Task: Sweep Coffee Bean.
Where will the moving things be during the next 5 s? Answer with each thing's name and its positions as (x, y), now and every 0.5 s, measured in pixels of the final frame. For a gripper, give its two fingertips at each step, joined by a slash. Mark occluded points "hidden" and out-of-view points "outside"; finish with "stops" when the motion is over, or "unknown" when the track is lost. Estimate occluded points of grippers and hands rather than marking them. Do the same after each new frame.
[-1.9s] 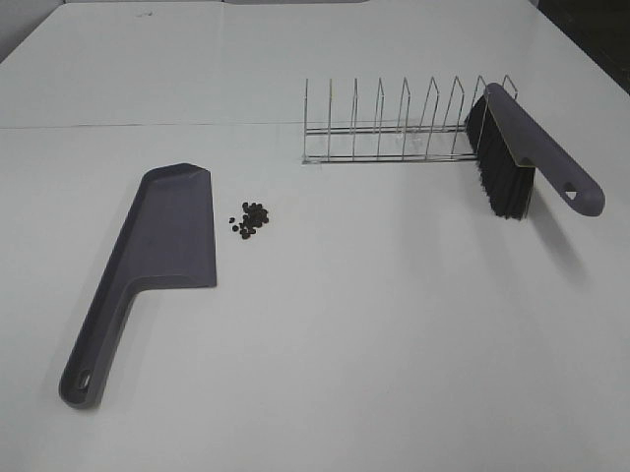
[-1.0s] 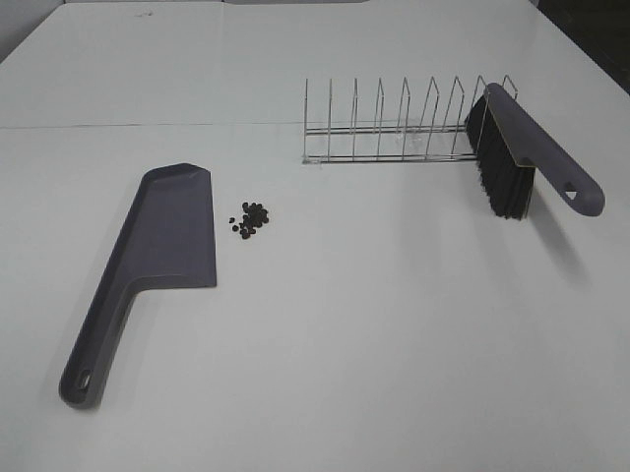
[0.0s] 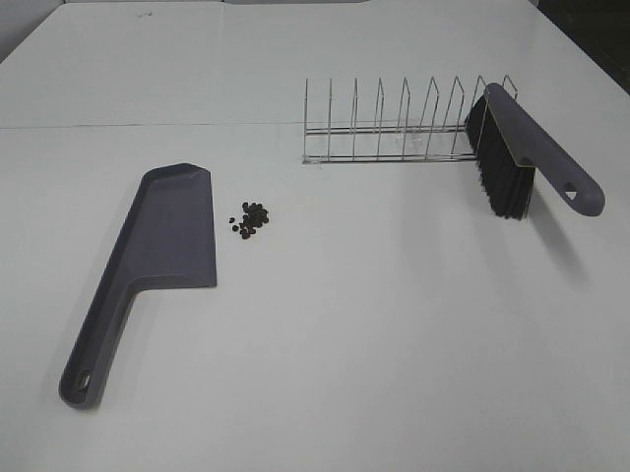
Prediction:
gray dustpan: (151, 264) (151, 264) (151, 264) (151, 264) (151, 264) (151, 264) (151, 264) (151, 264) (151, 264) (151, 264) (145, 241)
left gripper: outside outside outside outside outside outside (0, 256)/(13, 256) (14, 268)/(38, 268) (39, 288)/(80, 289) (63, 309)/(122, 311) (73, 295)/(127, 297)

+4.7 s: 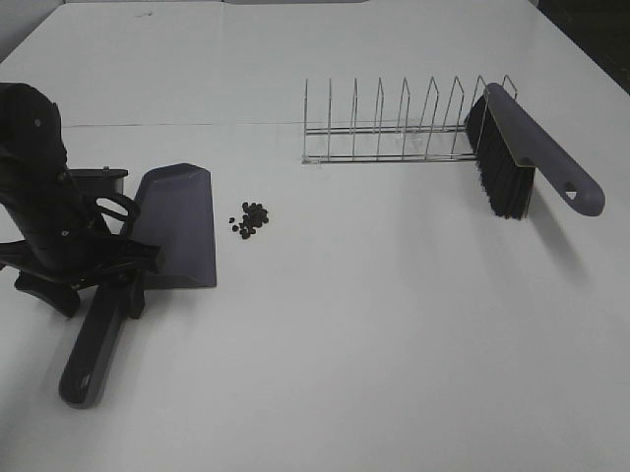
gray dustpan: (151, 264) (142, 230) (134, 211) (127, 213) (125, 216) (125, 217) (125, 217) (125, 218) (125, 219) (126, 228) (131, 256)
gray brush with black bristles: (524, 155) (524, 155) (524, 155) (524, 155) (524, 155) (524, 155) (524, 155) (529, 145) (548, 90) (548, 56) (503, 135)
left gripper: (71, 316)/(136, 318) (75, 285)/(123, 286) (73, 267)/(112, 268) (64, 267)/(105, 269) (61, 269)/(103, 271) (61, 269)/(103, 272) (60, 270)/(102, 272) (60, 270)/(102, 273) (59, 271)/(102, 274) (61, 279)/(103, 283) (68, 303)/(107, 308)
right gripper: outside outside outside outside (554, 39)/(615, 41) (524, 69)/(577, 70) (489, 110)/(531, 109) (497, 130)/(528, 126) (503, 113)/(537, 108) outside outside

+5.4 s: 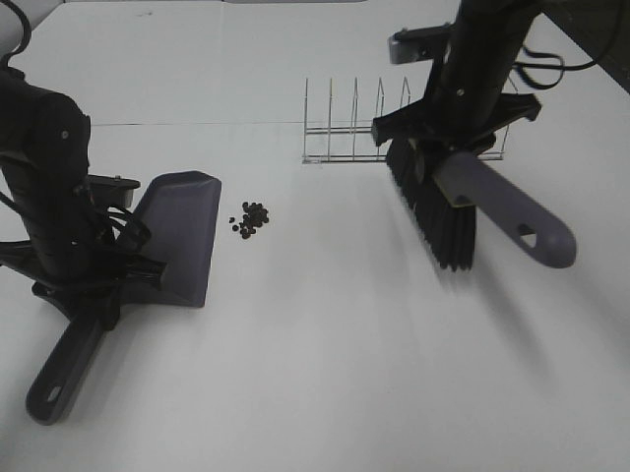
gray brush with black bristles: (467, 198) (360, 223) (263, 241) (263, 172) (385, 79) (533, 85) (550, 162) (547, 171) (540, 148) (526, 138) (509, 141)
pile of coffee beans: (250, 219) hidden hidden hidden (146, 243) stops
right gripper: (421, 180)/(460, 175) (311, 213)/(348, 207) (211, 236)/(247, 229) (209, 163)/(246, 155) (332, 64)/(370, 55) (489, 73)/(528, 64) (512, 152)/(549, 144) (511, 160)/(546, 154) (507, 134)/(540, 129) (494, 124)/(528, 119) (479, 115)/(541, 111)

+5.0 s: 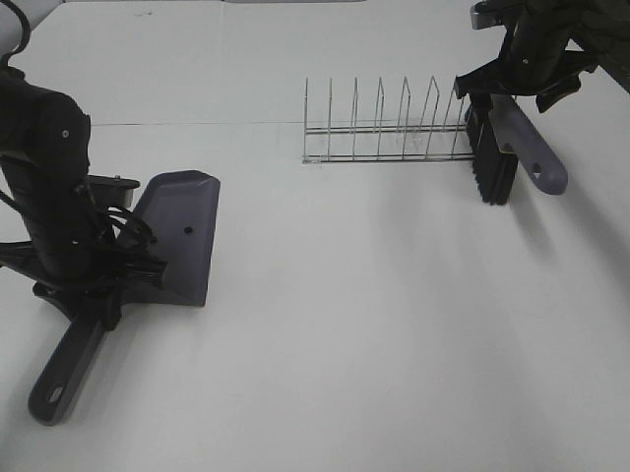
gray dustpan: (136, 277) (153, 270) (171, 263) (182, 258) stops
pile of coffee beans: (146, 243) (157, 243) (169, 242) (176, 242) stops
left gripper: (74, 323)/(111, 328) (89, 314)/(138, 317) (104, 306)/(164, 305) (78, 257)/(149, 258) (0, 162)/(78, 171) outside outside outside outside outside outside
right gripper: (479, 115)/(541, 111) (493, 91)/(562, 84) (507, 67)/(583, 57) (531, 52)/(608, 42) (566, 54)/(628, 47) outside outside outside outside outside outside

